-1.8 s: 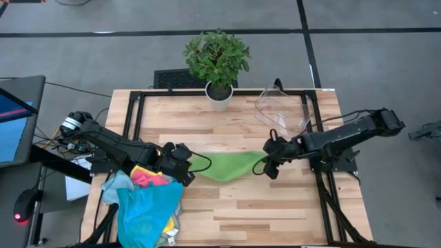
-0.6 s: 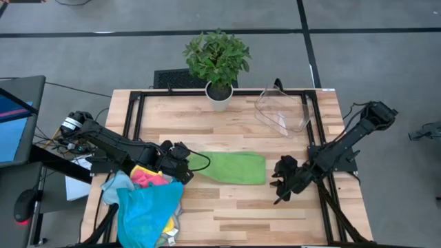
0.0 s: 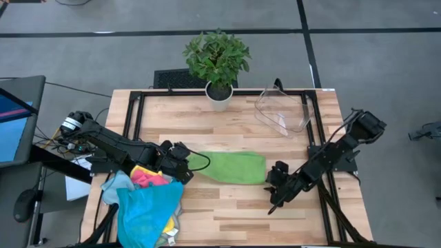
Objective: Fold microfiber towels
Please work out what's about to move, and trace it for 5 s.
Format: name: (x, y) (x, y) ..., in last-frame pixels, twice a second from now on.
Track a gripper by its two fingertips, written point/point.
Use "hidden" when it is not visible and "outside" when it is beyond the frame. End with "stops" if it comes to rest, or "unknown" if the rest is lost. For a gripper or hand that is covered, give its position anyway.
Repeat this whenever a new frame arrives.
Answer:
green microfiber towel: (228, 167) (228, 167) (229, 160) (231, 153) (232, 146) (228, 158) stops
robot's left gripper: (188, 162)/(188, 162) (188, 161)/(188, 161) (189, 163)/(189, 163) (196, 141)/(196, 141) (197, 134)/(197, 134) (187, 164)/(187, 164) stops
robot's right gripper: (264, 189)/(266, 181) (262, 182)/(262, 178) (261, 182)/(261, 182) (266, 152)/(266, 152) (268, 142)/(268, 142) (269, 166)/(269, 163) (269, 170)/(271, 163) (266, 158)/(269, 151) (265, 159)/(266, 157) (256, 149)/(256, 149) (259, 150)/(260, 147)

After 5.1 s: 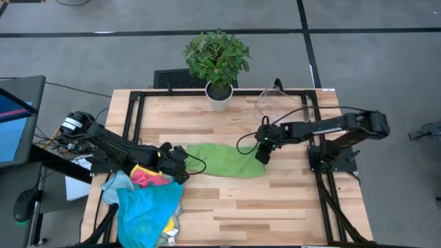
green microfiber towel: (226, 161) (225, 161) (225, 161) (225, 161) (225, 161) (228, 166) (231, 153) (235, 135) (237, 130) (229, 158) (229, 169)
robot's left gripper: (185, 163)/(185, 163) (185, 163)/(185, 163) (185, 163)/(185, 163) (185, 163)/(185, 163) (185, 163)/(185, 163) (196, 171)/(196, 171) (202, 136)/(202, 136) (194, 129)/(194, 129) (194, 127)/(194, 127) (187, 167)/(187, 167) (188, 180)/(188, 181)
robot's right gripper: (258, 149)/(260, 145) (263, 170)/(263, 161) (262, 179)/(261, 168) (261, 180)/(260, 170) (262, 175)/(262, 174) (266, 169)/(266, 169) (278, 137)/(278, 137) (277, 124)/(277, 124) (279, 124)/(279, 124) (269, 162)/(269, 162) (265, 189)/(265, 188)

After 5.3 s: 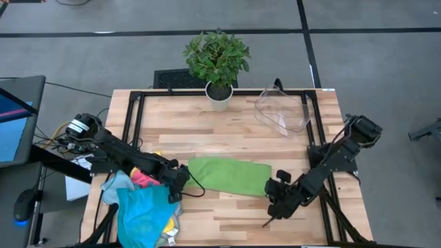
green microfiber towel: (229, 176) (229, 176) (229, 176) (229, 176) (229, 178) (222, 177) (220, 177) (218, 177) stops
robot's left gripper: (182, 185)/(182, 190) (204, 175)/(206, 179) (217, 181)/(218, 185) (216, 186)/(217, 190) (216, 186)/(218, 190) (216, 185)/(218, 189) (216, 183)/(217, 187) (215, 183)/(217, 187) (215, 183)/(216, 187) (215, 184)/(217, 187) (220, 181)/(221, 185)
robot's right gripper: (266, 197)/(267, 193) (267, 201)/(270, 192) (265, 198)/(267, 188) (266, 198)/(268, 191) (263, 189)/(263, 188) (243, 186)/(243, 184) (239, 190)/(239, 188) (230, 194)/(229, 192) (224, 193)/(223, 190) (221, 192)/(219, 184) (239, 182)/(237, 174)

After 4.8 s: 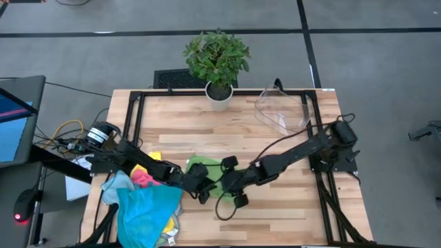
robot's left gripper: (215, 183)/(217, 186) (225, 181)/(226, 183) (224, 181)/(224, 182) (223, 183)/(223, 183) (220, 187)/(220, 187) (219, 188)/(219, 188) (220, 189)/(220, 189) (217, 188)/(217, 188) stops
robot's right gripper: (223, 189)/(221, 180) (251, 186)/(250, 179) (246, 190)/(245, 184) (232, 179)/(232, 173) (232, 180)/(231, 174) (233, 200)/(233, 194) (232, 197)/(231, 192) (228, 180)/(229, 175) (229, 174)/(230, 169) (227, 168)/(228, 163) (229, 179)/(229, 174)

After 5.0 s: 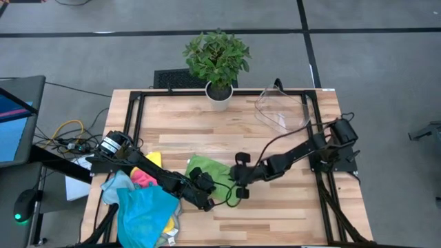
robot's left gripper: (216, 188)/(216, 188) (215, 188)/(215, 188) (216, 189)/(216, 189) (219, 185)/(219, 185) (219, 185)/(219, 185) (219, 185)/(219, 185) (217, 190)/(217, 190) (217, 189)/(217, 189) (219, 180)/(219, 180) (214, 177)/(214, 177) (208, 177)/(208, 177)
robot's right gripper: (229, 179)/(229, 174) (226, 168)/(226, 163) (229, 165)/(230, 159) (237, 196)/(237, 191) (237, 198)/(238, 193) (236, 196)/(237, 191) (236, 197)/(237, 192) (232, 202)/(232, 196) (233, 200)/(233, 194) (231, 201)/(231, 196) (229, 197)/(230, 192)

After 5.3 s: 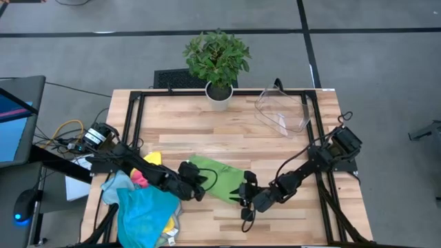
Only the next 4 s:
green microfiber towel: (215, 179) (215, 179) (215, 179) (215, 179) (215, 179) (227, 174) (239, 169) stops
robot's left gripper: (208, 178)/(208, 178) (206, 180)/(206, 180) (206, 184)/(206, 184) (205, 182)/(205, 182) (209, 183)/(209, 183) (217, 177)/(217, 177) (223, 175)/(223, 175) (243, 181)/(243, 181) (241, 183)/(241, 183)
robot's right gripper: (230, 198)/(230, 192) (232, 194)/(233, 189) (230, 194)/(231, 189) (230, 189)/(231, 184) (230, 194)/(232, 189) (245, 184)/(247, 179) (252, 181)/(254, 176) (255, 191)/(257, 187) (255, 192)/(257, 188)

